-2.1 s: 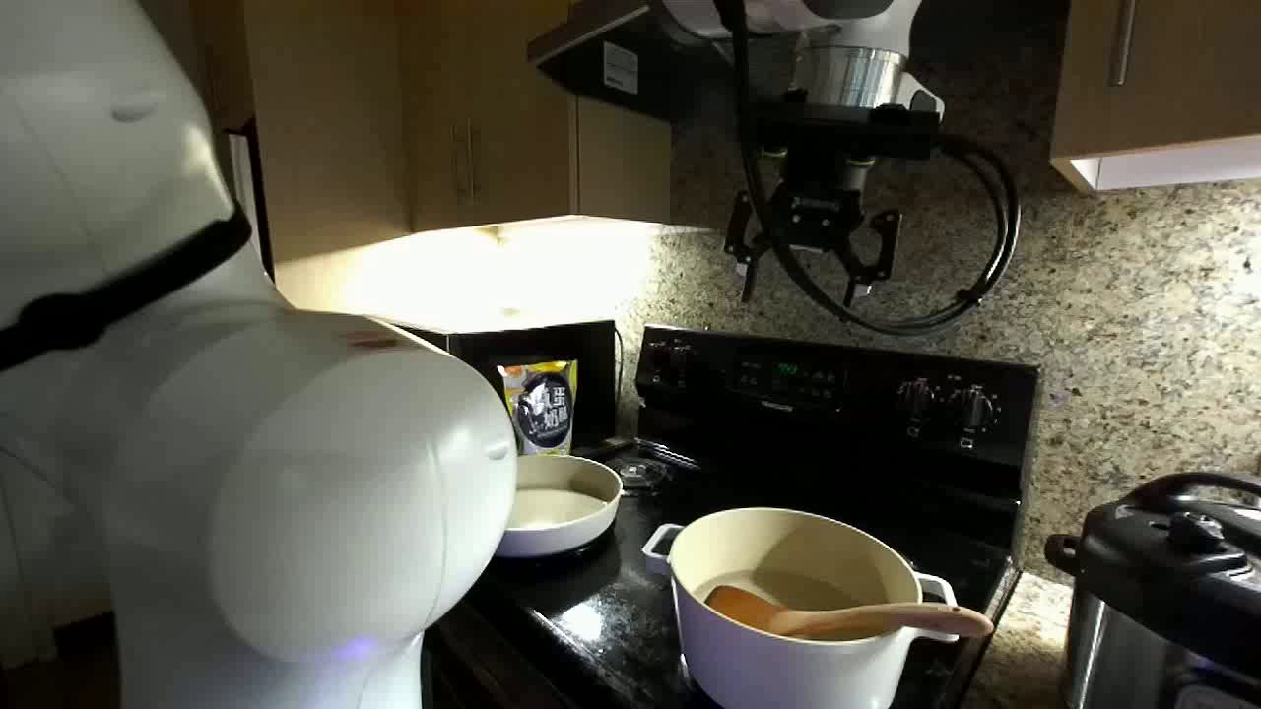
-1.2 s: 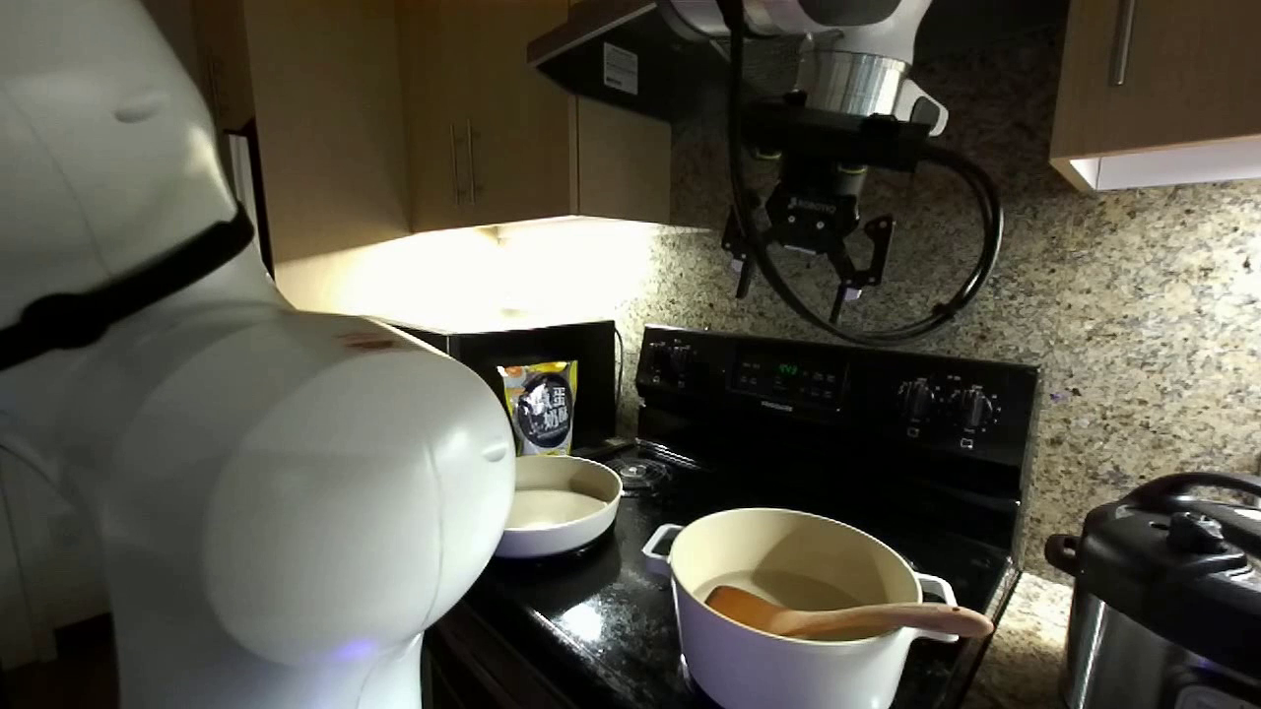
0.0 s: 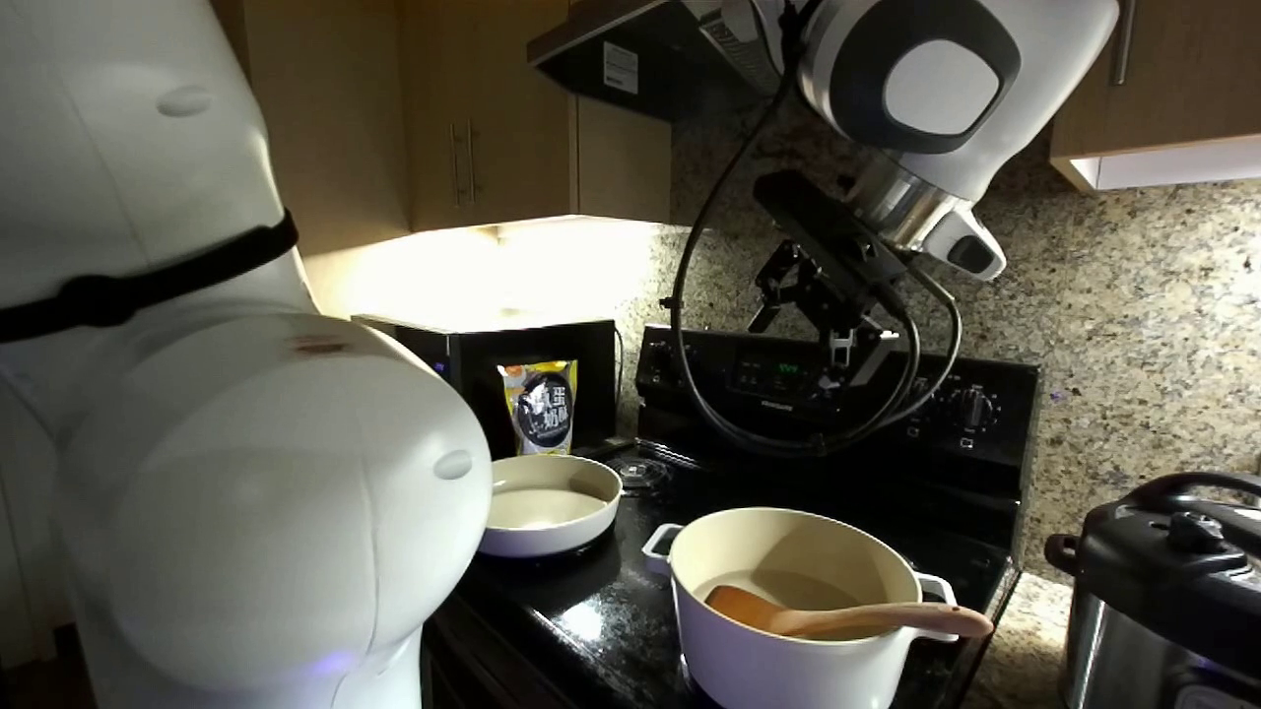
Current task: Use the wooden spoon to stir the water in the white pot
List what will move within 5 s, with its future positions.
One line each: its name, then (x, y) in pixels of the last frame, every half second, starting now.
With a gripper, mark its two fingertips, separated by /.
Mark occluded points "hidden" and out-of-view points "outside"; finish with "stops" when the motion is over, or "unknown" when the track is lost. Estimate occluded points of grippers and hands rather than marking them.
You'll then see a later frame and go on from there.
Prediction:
gripper: (803, 396)/(758, 337) (791, 423)/(770, 362) (807, 467)/(811, 407) (877, 516)/(901, 455) (889, 541)/(918, 478) (893, 583)/(932, 535) (870, 669)/(920, 633) (895, 681)/(952, 642) (909, 652)/(962, 614) (934, 645)/(960, 627) (945, 633)/(962, 623)

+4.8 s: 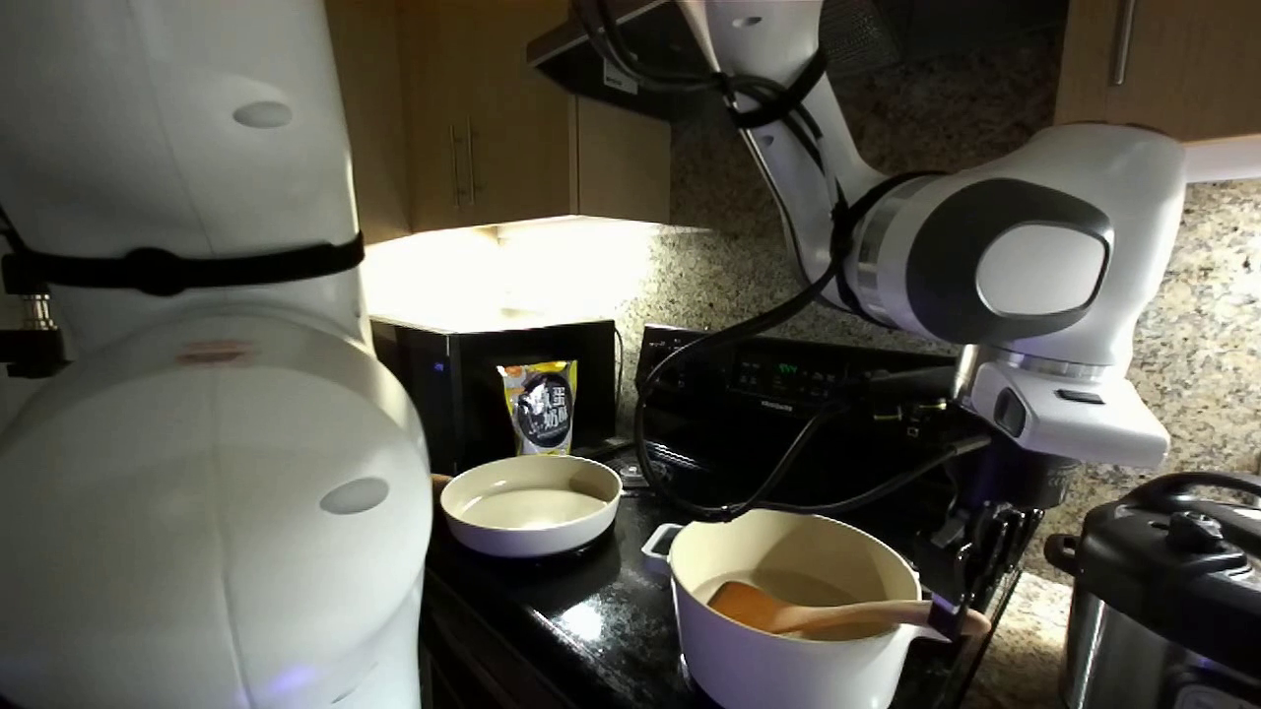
wooden spoon: (837, 616) (841, 616) (885, 608) (888, 575) (848, 552) (855, 554) (895, 574) (882, 581) (857, 567) (871, 557) (900, 583)
gripper: (945, 633)/(962, 622) (948, 634)/(966, 625) (1012, 613)/(1035, 603) (969, 532)/(990, 524) (914, 489)/(930, 482) (942, 496)/(957, 489) (998, 524)/(1015, 518) (988, 535)/(1001, 528) (957, 511)/(964, 503) (974, 491)/(979, 482) (1018, 528)/(1024, 519)

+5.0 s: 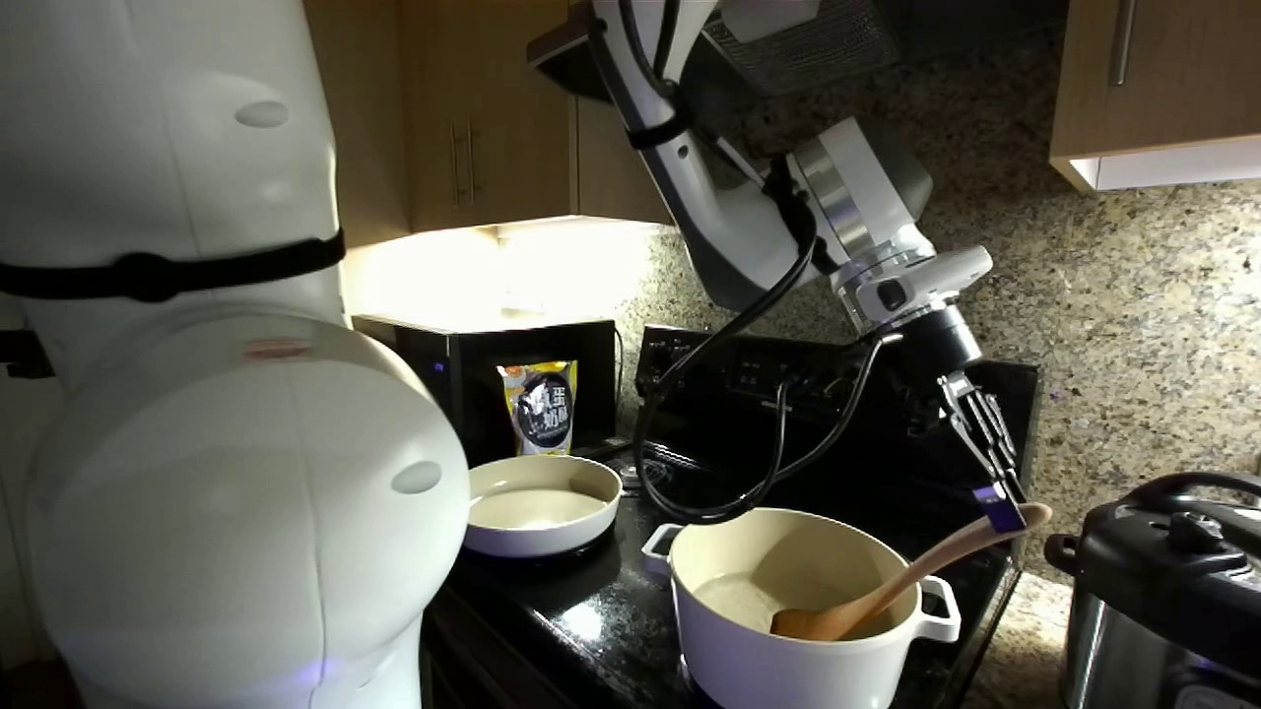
wooden spoon: (900, 583) (876, 589) (854, 570) (887, 565) (896, 589) (850, 589) (847, 563) (882, 585) (866, 593) (845, 584) (861, 561)
gripper: (1018, 528)/(1024, 519) (989, 550)/(990, 541) (964, 507)/(964, 498) (1000, 500)/(1003, 491) (1037, 563)/(1041, 552) (974, 555)/(976, 544) (962, 508)/(963, 499) (1008, 543)/(1011, 533) (1021, 599)/(1024, 587) (966, 542)/(967, 533) (974, 513)/(977, 504)

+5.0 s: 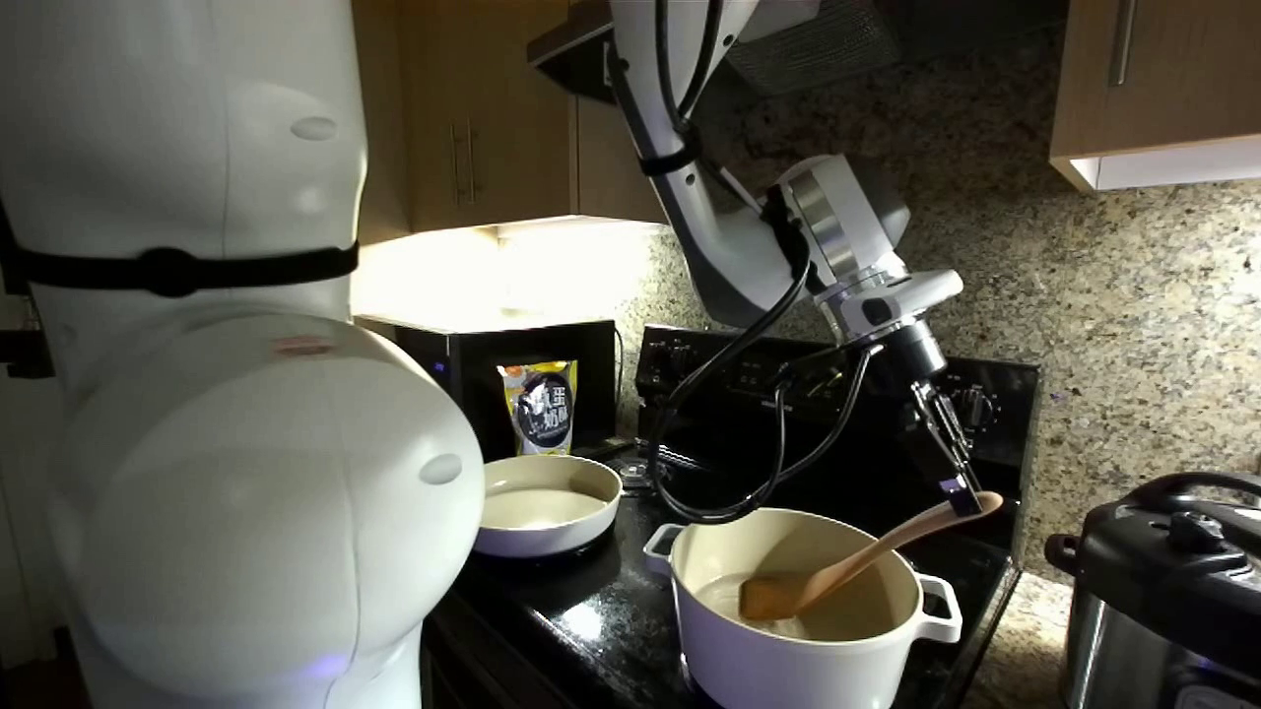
wooden spoon: (861, 561) (881, 583) (883, 581) (884, 576) (882, 573) (872, 575) (862, 576) (869, 579) (888, 587) (864, 591) (859, 582)
gripper: (974, 513)/(977, 504) (1007, 543)/(1010, 534) (994, 547)/(993, 538) (971, 494)/(970, 488) (1027, 526)/(1026, 519) (1030, 562)/(1030, 554) (981, 540)/(981, 533) (990, 537)/(992, 528) (1023, 560)/(1025, 550) (1002, 577)/(1004, 568) (973, 546)/(975, 537)

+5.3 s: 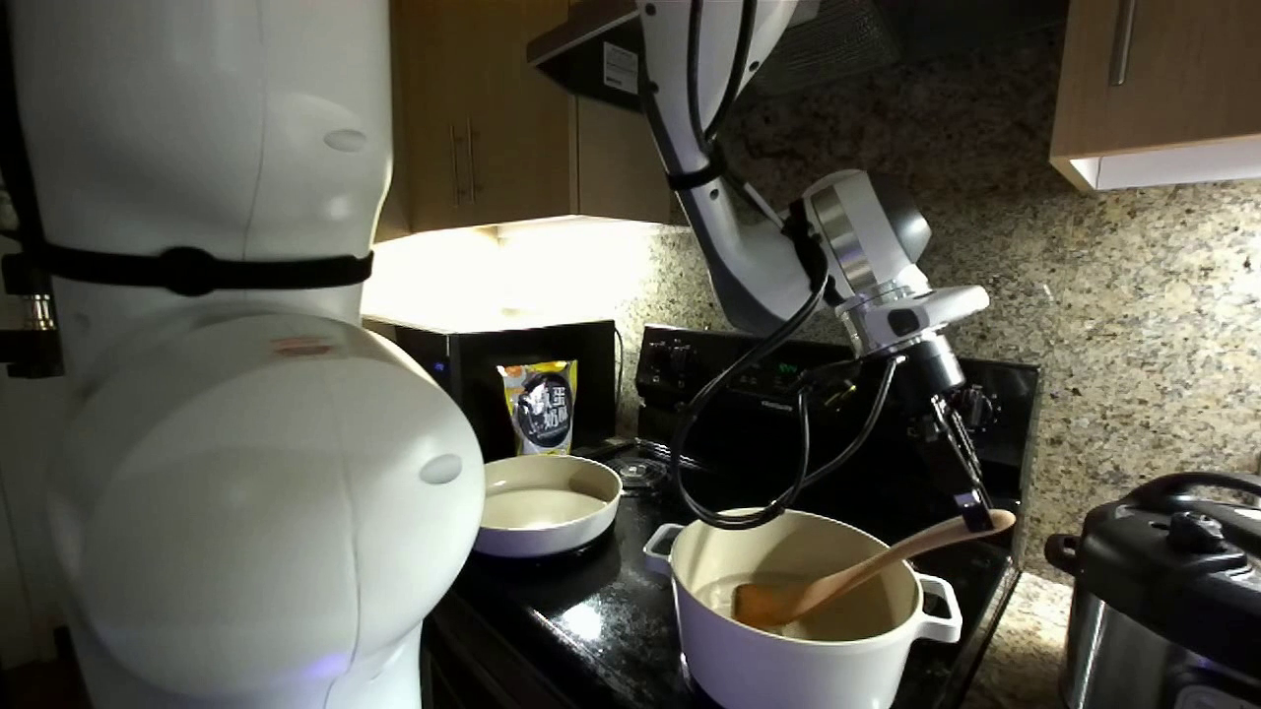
wooden spoon: (865, 571) (902, 591) (891, 597) (859, 576) (870, 580) (883, 585) (892, 587) (867, 591) (850, 604) stops
gripper: (988, 529)/(989, 521) (1039, 546)/(1040, 539) (1027, 556)/(1027, 549) (981, 519)/(980, 514) (1007, 531)/(1009, 524) (1048, 568)/(1053, 561) (1024, 544)/(1028, 536) (1000, 534)/(1004, 525) (990, 533)/(1001, 512) (970, 531)/(982, 499) (957, 538)/(966, 489)

